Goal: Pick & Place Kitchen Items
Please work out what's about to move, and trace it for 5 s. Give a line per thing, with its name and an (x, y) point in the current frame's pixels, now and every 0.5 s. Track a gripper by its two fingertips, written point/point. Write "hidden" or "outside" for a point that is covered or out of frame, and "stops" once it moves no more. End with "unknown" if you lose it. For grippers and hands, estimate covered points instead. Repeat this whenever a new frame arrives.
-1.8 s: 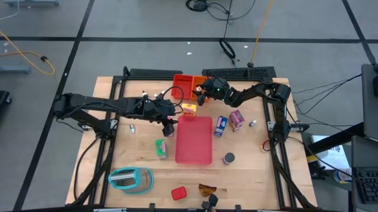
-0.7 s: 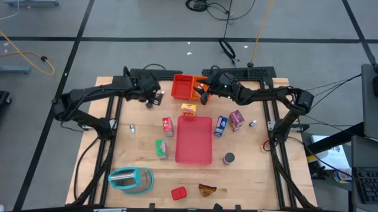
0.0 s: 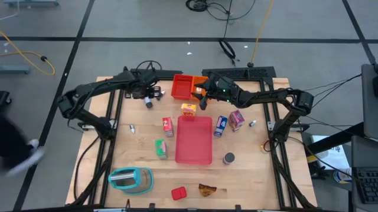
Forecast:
grey bottle with white cap: (147, 100) (147, 100) (146, 100) (146, 100) hidden (164, 90) (169, 93) (178, 99) (185, 103) (188, 105) (188, 105)
robot's left gripper: (143, 96)/(150, 96) (143, 101)/(150, 101) (142, 104)/(148, 104) (145, 103)/(148, 104) (145, 96)/(148, 96) (158, 90)/(161, 91) (170, 96)/(171, 98) (178, 102)/(179, 105) (188, 108)/(189, 111) stops
robot's right gripper: (191, 93)/(194, 86) (190, 94)/(193, 87) (190, 95)/(192, 88) (190, 95)/(193, 88) (190, 96)/(193, 89) (190, 96)/(193, 89) (187, 99)/(188, 91) (187, 103)/(186, 95) (188, 104)/(186, 97) (187, 104)/(186, 99) (187, 105)/(186, 100)

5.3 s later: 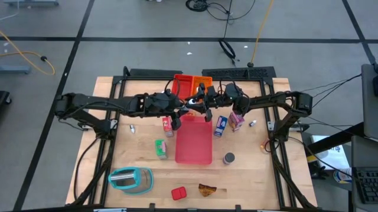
grey bottle with white cap: (188, 105) (191, 95) (199, 84) (202, 80) (201, 81) (200, 83) (201, 88) (202, 92) stops
robot's left gripper: (186, 105)/(188, 110) (173, 102)/(177, 111) (178, 110)/(182, 119) (181, 112)/(184, 121) (181, 113)/(185, 122) (182, 112)/(186, 121) (182, 112)/(186, 121) (181, 110)/(185, 119) (166, 93)/(174, 100) (151, 86)/(159, 91) (153, 86)/(160, 90)
robot's right gripper: (187, 104)/(186, 99) (190, 91)/(190, 87) (197, 77)/(200, 74) (200, 71)/(203, 67) (197, 75)/(200, 72) (195, 80)/(198, 77) (193, 81)/(196, 77) (193, 81)/(196, 77) (192, 78)/(196, 75) (192, 79)/(195, 74) (192, 92)/(194, 85)

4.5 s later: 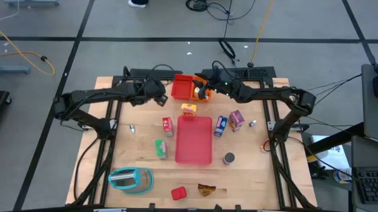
robot's left gripper: (151, 86)/(159, 91) (153, 86)/(160, 90) (156, 92)/(162, 97) (158, 94)/(164, 100) (162, 96)/(163, 97) (160, 95)/(160, 95) (162, 90)/(163, 91) (160, 86)/(164, 91) (162, 91)/(166, 96) (163, 94)/(164, 94) (158, 93)/(159, 93)
robot's right gripper: (192, 79)/(195, 74) (192, 92)/(194, 85) (190, 97)/(192, 91) (190, 98)/(192, 92) (190, 99)/(192, 92) (190, 99)/(192, 93) (191, 99)/(192, 93) stops

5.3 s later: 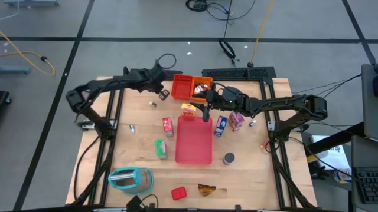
small white bottle: hidden (179, 83) (188, 80) (195, 79) (199, 79) (200, 79) (205, 81) (223, 82) hidden hidden hidden
robot's left gripper: (160, 86)/(161, 87) (179, 86)/(180, 87) (189, 81)/(189, 82) (196, 82)/(196, 83) (199, 81)/(200, 82) (201, 81)/(202, 82) (199, 79)/(201, 82) (198, 80)/(201, 83) (198, 83)/(200, 87) (200, 94)/(202, 98) (203, 102)/(205, 107)
robot's right gripper: (190, 103)/(192, 96) (191, 104)/(192, 98) (189, 112)/(190, 105) (189, 114)/(190, 106) (189, 114)/(190, 107) (189, 114)/(190, 107) (189, 114)/(190, 107) (189, 114)/(190, 107) (200, 94)/(203, 89) (217, 79)/(220, 76) (220, 82)/(223, 80)

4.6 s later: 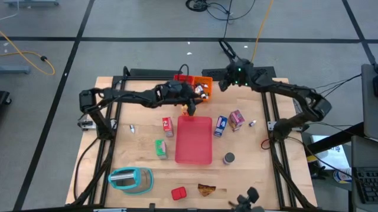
small white bottle: hidden hidden hidden hidden hidden (222, 83) (217, 81) (212, 81) (206, 84) (204, 86) (204, 87)
robot's left gripper: (201, 96)/(203, 101) (204, 102)/(205, 107) (204, 103)/(205, 108) (204, 103)/(205, 108) (204, 103)/(205, 108) (203, 103)/(205, 108) (203, 104)/(204, 109) (203, 103)/(205, 108) (203, 103)/(205, 108) (203, 103)/(204, 109) (191, 98)/(194, 103)
robot's right gripper: (219, 77)/(222, 75) (219, 85)/(223, 83) (220, 83)/(224, 80) (223, 84)/(227, 81) (223, 89)/(227, 86) (224, 87)/(225, 87) (220, 83)/(221, 82) (210, 83)/(210, 82) (207, 88)/(208, 87) (204, 89)/(205, 88) (203, 89)/(206, 86)

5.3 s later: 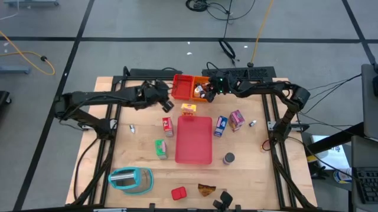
small bottle with dark cap: hidden (153, 104) hidden hidden hidden hidden hidden hidden hidden hidden (206, 85)
robot's left gripper: (164, 89)/(168, 94) (153, 92)/(157, 95) (150, 98)/(154, 101) (152, 101)/(156, 104) (153, 104)/(155, 107) (154, 104)/(155, 105) (160, 98)/(161, 99) (171, 88)/(172, 89) (189, 83)/(190, 84) (198, 81)/(199, 82) (196, 81)/(198, 82)
robot's right gripper: (203, 89)/(206, 86) (200, 89)/(203, 85) (198, 92)/(201, 87) (198, 92)/(200, 88) (198, 93)/(200, 88) (198, 93)/(200, 88) (198, 93)/(201, 89) (198, 93)/(201, 89) (197, 98)/(199, 93) (201, 107)/(202, 103) (207, 118)/(208, 114)

